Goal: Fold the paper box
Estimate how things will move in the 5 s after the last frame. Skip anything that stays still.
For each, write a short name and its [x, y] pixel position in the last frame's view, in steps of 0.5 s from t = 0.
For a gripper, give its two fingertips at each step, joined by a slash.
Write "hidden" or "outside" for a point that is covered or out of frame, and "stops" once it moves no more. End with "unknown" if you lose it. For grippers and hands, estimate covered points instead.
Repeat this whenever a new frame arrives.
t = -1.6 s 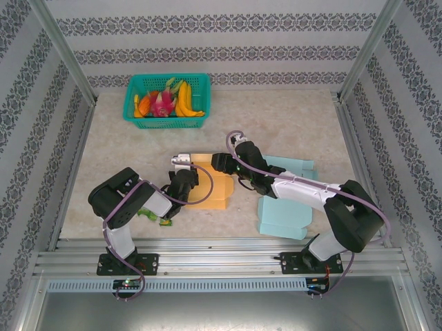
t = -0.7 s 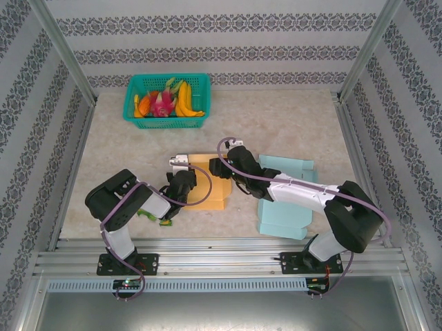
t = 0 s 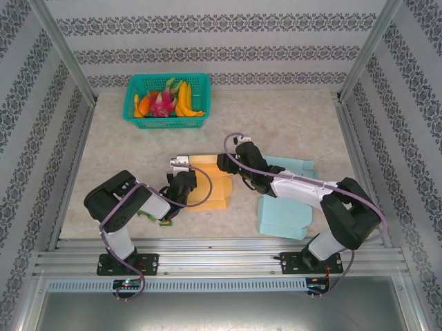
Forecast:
robot's right gripper: [221, 158]/[234, 158] [211, 165]/[224, 163] [213, 165]/[226, 164] [208, 162]/[220, 163] [202, 164]/[214, 164] [218, 169]/[231, 166] [230, 166]/[243, 165] [223, 167]/[235, 166] [210, 171]/[222, 168] stops

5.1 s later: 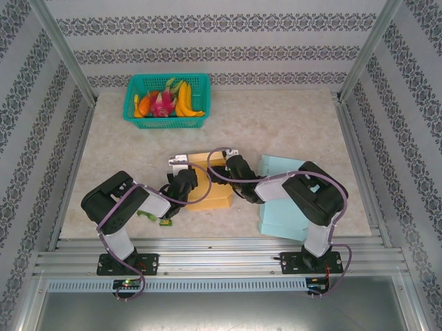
orange paper box: [207, 181] [207, 181] [206, 182] [205, 182] [207, 182] [207, 181] [206, 179] [209, 178] [214, 176] [218, 176] [221, 178]
robot's right gripper: [210, 169]/[223, 168] [221, 164]/[235, 162] [249, 167]/[263, 162] [243, 168]/[256, 162] [237, 169]/[249, 162] [230, 170]/[242, 163] [223, 171]/[230, 166] [225, 162]/[232, 159] [229, 159]/[234, 157] [233, 155]/[234, 155] [233, 153]/[236, 153]

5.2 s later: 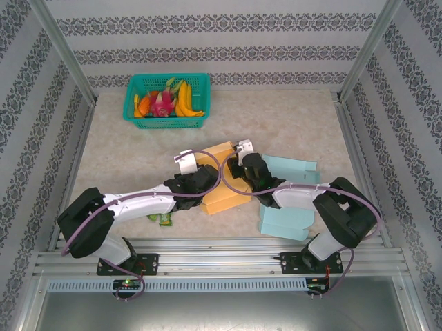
orange paper box: [222, 179] [218, 179] [218, 179] [218, 179] [212, 169] [202, 159] [179, 154] [189, 169] [199, 174] stops
robot's left gripper: [191, 166]/[192, 165] [188, 166]/[189, 166] [188, 166]/[189, 166] [190, 166]/[192, 166] [180, 161]/[181, 161] [193, 123]/[194, 123] [204, 127]/[204, 129] [216, 168]/[215, 169] [223, 177]/[210, 181] [235, 160]/[226, 170] [198, 135]/[210, 144]
robot's right gripper: [231, 155]/[237, 154] [230, 161]/[237, 158] [223, 154]/[230, 151] [230, 151]/[236, 149] [240, 161]/[254, 158] [278, 176]/[297, 174] [286, 177]/[303, 175] [287, 178]/[305, 177] [287, 178]/[304, 177] [286, 178]/[304, 177] [270, 180]/[286, 177]

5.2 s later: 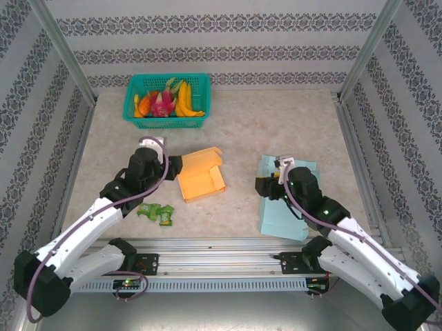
orange paper box: [200, 174] [200, 174] [200, 174] [201, 173] [202, 172] [202, 171] [202, 171] [202, 172] [202, 173] [204, 174] [209, 172]
robot's left gripper: [166, 156]/[180, 157] [168, 170]/[180, 170] [171, 168]/[183, 170] [178, 162]/[187, 164] [181, 162]/[183, 162] [179, 163]/[181, 163] [178, 163]/[180, 163] [178, 165]/[180, 165] [178, 167]/[180, 167] [181, 167]/[183, 167] [186, 166]/[187, 166]
robot's right gripper: [257, 178]/[271, 175] [234, 177]/[246, 175] [222, 173]/[230, 171] [220, 173]/[227, 172] [220, 177]/[225, 176] [222, 179]/[224, 177] [220, 178]/[222, 175] [220, 178]/[223, 174] [221, 179]/[224, 174] [218, 180]/[226, 173] [226, 176]/[235, 172]

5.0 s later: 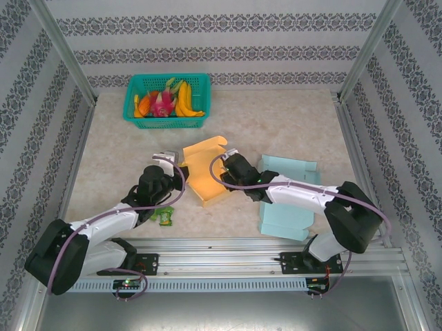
orange paper box: [209, 172] [215, 176] [220, 179] [221, 182] [218, 184] [214, 188] [214, 183] [217, 180] [219, 181] stops
robot's left gripper: [186, 165]/[188, 166] [195, 165]/[195, 165] [200, 166]/[201, 166] [204, 169]/[205, 169] [203, 167]/[204, 168] [202, 166]/[203, 166] [199, 164]/[200, 164] [199, 164]/[199, 165] [200, 166]/[200, 166] [202, 168]/[202, 168] [204, 167]/[204, 168]
robot's right gripper: [226, 176]/[235, 171] [239, 165]/[248, 162] [256, 159]/[265, 152] [246, 169]/[251, 159] [243, 175]/[246, 164] [238, 185]/[240, 173] [239, 186]/[240, 172] [240, 185]/[242, 171] [249, 171]/[255, 158] [240, 179]/[243, 165] [239, 177]/[239, 175]

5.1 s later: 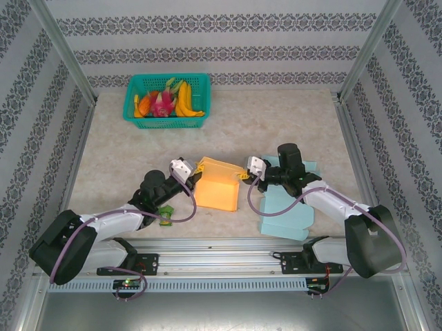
robot's left gripper: [203, 166]/[203, 166] [173, 155]/[187, 158] [163, 155]/[181, 139] [179, 168]/[197, 152] [191, 170]/[209, 157] [199, 172]/[214, 161] [199, 177]/[212, 169] [194, 183]/[206, 175] [189, 184]/[202, 175] [186, 185]/[199, 177] [178, 191]/[195, 181]
robot's right gripper: [239, 176]/[239, 175] [240, 170]/[240, 170] [237, 175]/[237, 175] [238, 176]/[238, 176] [238, 176]/[238, 176] [237, 177]/[237, 177] [236, 181]/[237, 178] [237, 190]/[239, 177] [242, 185]/[254, 172] [230, 176]/[246, 173] [222, 184]/[238, 181]

